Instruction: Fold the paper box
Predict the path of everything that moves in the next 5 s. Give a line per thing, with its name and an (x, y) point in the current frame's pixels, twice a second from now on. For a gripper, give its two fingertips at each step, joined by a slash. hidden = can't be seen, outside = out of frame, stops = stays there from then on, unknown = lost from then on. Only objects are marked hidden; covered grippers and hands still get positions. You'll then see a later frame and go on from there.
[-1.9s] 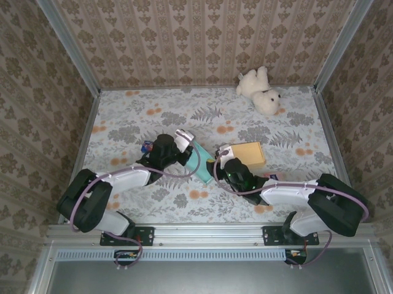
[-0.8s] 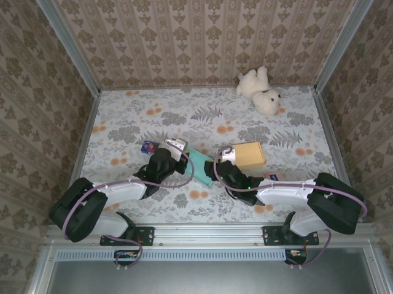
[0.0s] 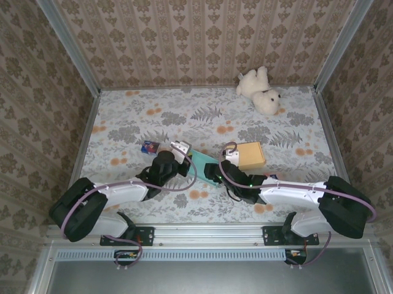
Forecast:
teal paper box: (204, 168) (204, 169) (205, 169) (205, 170) (205, 170) (204, 171) (202, 172) (201, 173) stops
robot's left gripper: (190, 153)/(190, 153) (188, 155)/(188, 155) (188, 156)/(188, 156) (188, 156)/(188, 156) (188, 156)/(188, 156) (185, 160)/(188, 162) (178, 164)/(182, 167) (159, 168)/(165, 169) (155, 170)/(162, 170) stops
robot's right gripper: (208, 165)/(223, 167) (205, 170)/(220, 170) (216, 174)/(232, 171) (227, 149)/(246, 145) (214, 150)/(232, 146) (208, 153)/(225, 150) (208, 154)/(225, 151) (206, 159)/(223, 155) (204, 162)/(221, 157) (204, 167)/(220, 162) (203, 170)/(220, 164)

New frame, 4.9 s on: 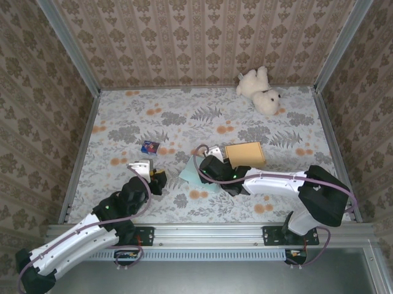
teal paper box: (201, 175) (197, 177) (190, 180) (190, 179) (188, 179) (187, 178) (186, 177) stops
robot's left gripper: (155, 170)/(163, 171) (155, 169)/(163, 170) (155, 169)/(165, 169) (159, 170)/(168, 170) (158, 170)/(168, 170) (154, 177)/(167, 175) (151, 180)/(169, 172) (154, 178)/(173, 165) (157, 180)/(176, 167) (162, 180)/(179, 168) (160, 183)/(177, 169)
robot's right gripper: (203, 169)/(220, 163) (199, 173)/(214, 166) (189, 177)/(201, 164) (197, 170)/(213, 163) (202, 178)/(218, 175) (199, 175)/(213, 173) (199, 173)/(213, 171) (198, 173)/(212, 170) stops

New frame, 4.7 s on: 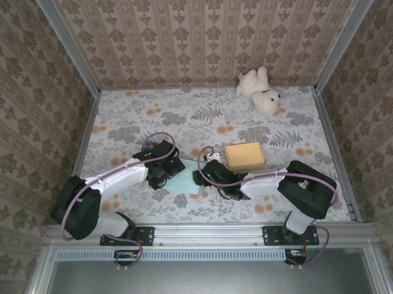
robot's right gripper: (196, 173)/(210, 169) (196, 173)/(210, 170) (196, 172)/(210, 169) (196, 172)/(210, 169) (198, 175)/(212, 172) (199, 179)/(212, 175) (198, 183)/(209, 179) (198, 186)/(209, 182) (196, 190)/(207, 187) stops

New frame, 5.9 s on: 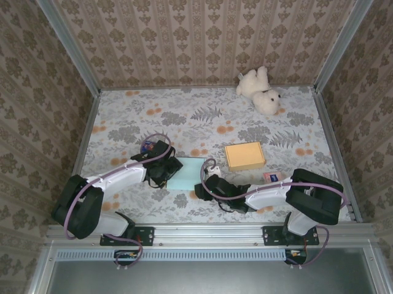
teal paper box: (185, 173) (185, 173) (185, 172) (185, 171) (185, 170) (186, 168) (187, 164) (189, 161) (188, 165) (187, 168) (186, 168)
robot's left gripper: (166, 180)/(177, 169) (166, 180)/(177, 168) (166, 180)/(177, 168) (165, 179)/(176, 167) (165, 179)/(176, 167) (167, 177)/(178, 165) (168, 174)/(178, 162) (168, 174)/(178, 162) (166, 179)/(178, 167) (161, 183)/(174, 171) (156, 181)/(170, 169)
robot's right gripper: (197, 186)/(205, 184) (197, 187)/(205, 185) (197, 184)/(205, 183) (198, 182)/(206, 180) (198, 181)/(207, 178) (200, 178)/(209, 174) (201, 169)/(212, 166) (204, 166)/(215, 164) stops

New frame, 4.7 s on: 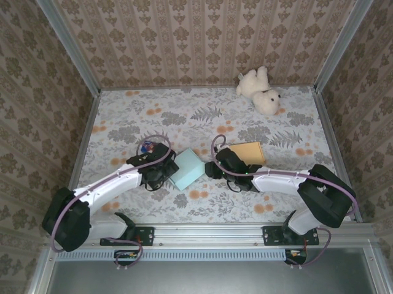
teal paper box: (186, 168) (186, 168) (188, 165) (183, 162) (184, 160) (185, 159) (186, 162) (188, 164) (187, 165) (185, 168) (186, 168)
robot's left gripper: (158, 181)/(172, 169) (156, 183)/(170, 172) (163, 176)/(176, 165) (157, 168)/(171, 157) (160, 165)/(173, 154) (160, 165)/(173, 154) (158, 178)/(174, 164) (162, 186)/(176, 169) (162, 190)/(171, 170) (163, 180)/(172, 160) (164, 172)/(177, 155)
robot's right gripper: (208, 166)/(215, 165) (204, 165)/(214, 162) (201, 169)/(210, 165) (193, 174)/(202, 171) (197, 162)/(208, 159) (198, 157)/(207, 156) (198, 157)/(206, 156) (198, 157)/(206, 157) (197, 158)/(206, 158) (194, 170)/(202, 169) (196, 170)/(204, 170)

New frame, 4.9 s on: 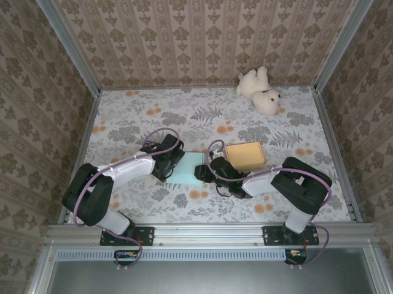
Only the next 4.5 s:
robot's right gripper: (196, 170)/(204, 170) (196, 170)/(204, 171) (197, 170)/(204, 171) (197, 170)/(205, 170) (198, 168)/(206, 169) (199, 170)/(208, 170) (199, 172)/(208, 171) (198, 177)/(207, 176) stops

